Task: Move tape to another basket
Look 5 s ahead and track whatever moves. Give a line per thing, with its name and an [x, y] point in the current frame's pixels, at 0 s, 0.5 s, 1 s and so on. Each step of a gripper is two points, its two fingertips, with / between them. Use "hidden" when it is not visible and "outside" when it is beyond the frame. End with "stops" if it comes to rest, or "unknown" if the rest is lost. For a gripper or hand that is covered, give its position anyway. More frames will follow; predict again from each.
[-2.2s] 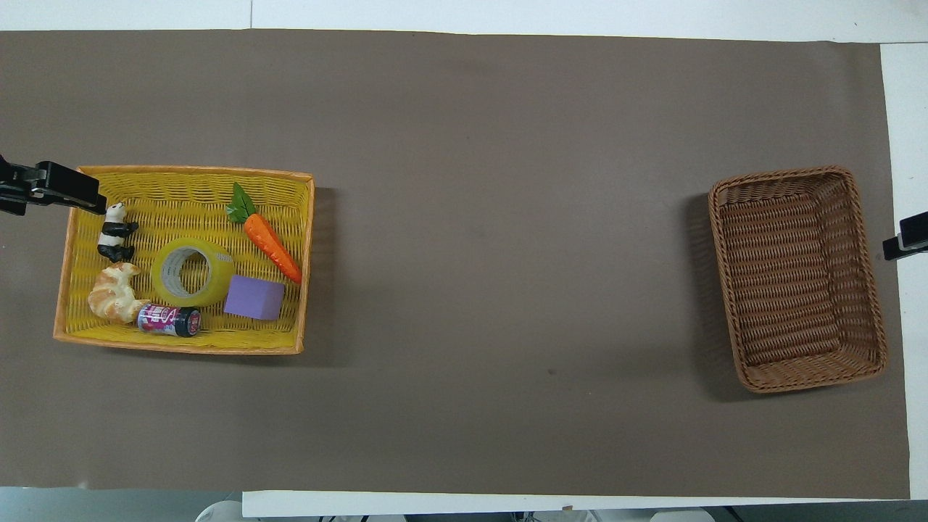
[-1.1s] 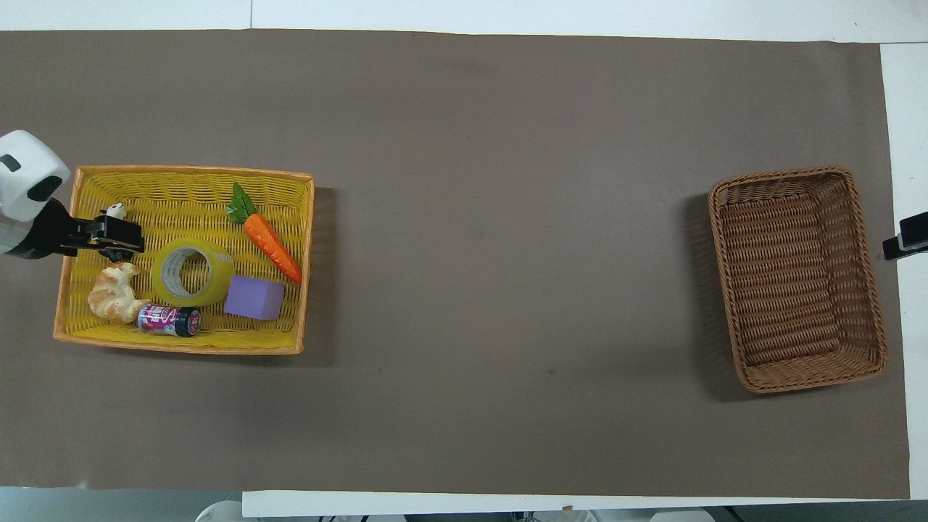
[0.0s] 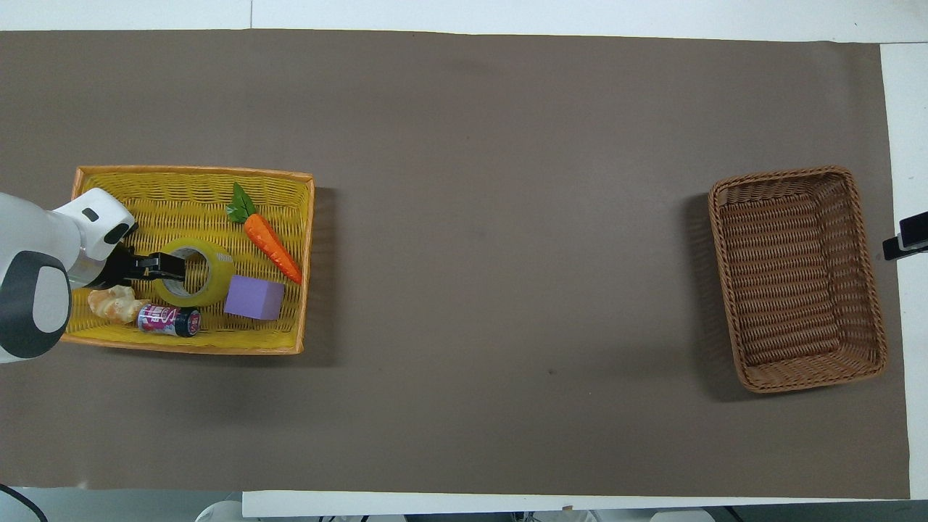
yellow tape roll: [193, 273] [193, 273] [192, 274] [191, 257] [202, 202] [342, 192] [440, 209] [461, 206] stops
robot's left gripper: [177, 273]/[126, 278] [182, 283]/[146, 287] [181, 284]/[164, 285] [171, 273]/[158, 275] [187, 212]/[175, 216] [330, 204]/[318, 209] [424, 218]/[410, 222] [443, 217]/[429, 221] stops
robot's right gripper: outside/[891, 251] outside/[891, 251] outside/[891, 251] outside/[891, 251] outside/[890, 251] [915, 249]/[848, 247] [828, 229]/[784, 230] [702, 221]/[687, 214] [580, 220]/[555, 210] [541, 218]/[509, 203] [518, 217]/[483, 203]

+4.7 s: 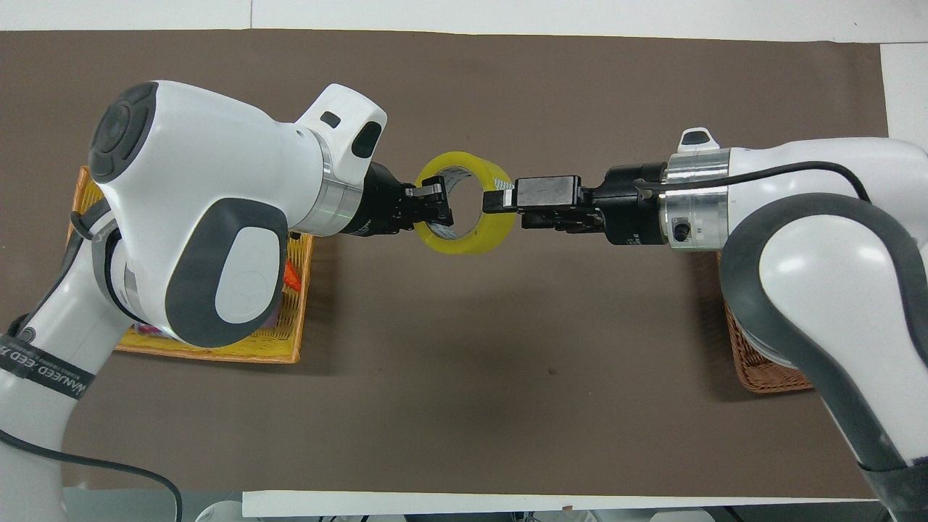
yellow tape roll: [465, 203] [465, 203] [465, 203] [465, 204] [462, 203] [458, 202] [455, 203] [454, 203] [469, 198] [590, 196] [714, 226]
robot's left gripper: [445, 214]/[432, 219] [445, 214]/[432, 219] [446, 215]/[432, 220] [446, 215]/[432, 220] [444, 215]/[431, 219] [442, 213]/[428, 218] [442, 216]/[404, 228] [384, 189]/[323, 216] [235, 159]/[174, 186] [117, 186]/[50, 195] [85, 196]/[17, 205]
robot's right gripper: [524, 218]/[489, 203] [517, 216]/[483, 203] [514, 215]/[482, 204] [510, 215]/[480, 205] [500, 215]/[472, 208] [495, 213]/[473, 208] [492, 214]/[469, 209] [491, 215]/[469, 209] [493, 213]/[471, 208] [615, 203]/[600, 199] [758, 231]/[753, 225]

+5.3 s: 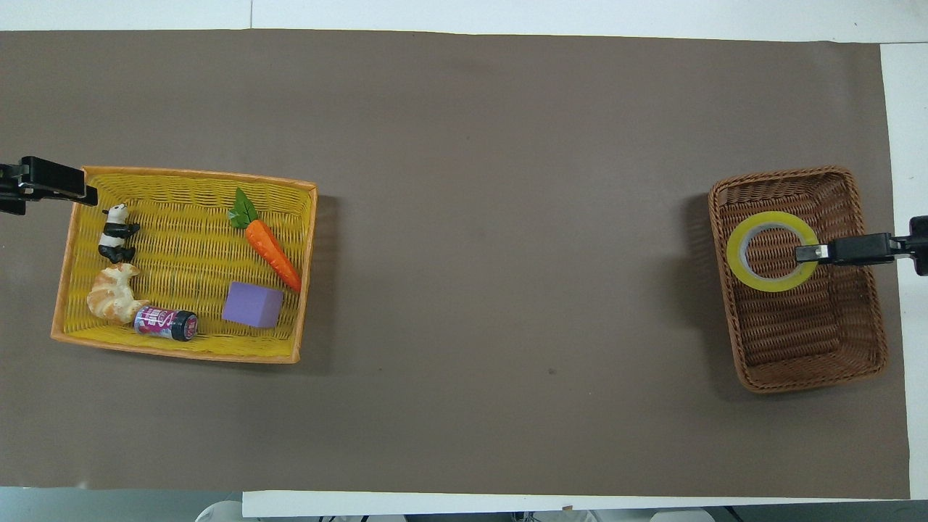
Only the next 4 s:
yellow tape roll: [773, 251] [794, 274] [786, 286] stops
robot's left gripper: [87, 196]/[19, 205] [82, 196]/[14, 206] [81, 194]/[12, 204] [57, 191]/outside [61, 191]/outside [66, 191]/outside [65, 191]/outside [67, 215]/outside [100, 221]/[20, 220]
robot's right gripper: [797, 257]/[793, 255] [817, 274]/[813, 276] [807, 286]/[803, 289] [804, 290]/[799, 294] [820, 283]/[811, 291] [855, 246]/[832, 265] [870, 223]/[820, 239] [915, 237]/[845, 246] outside/[861, 254]

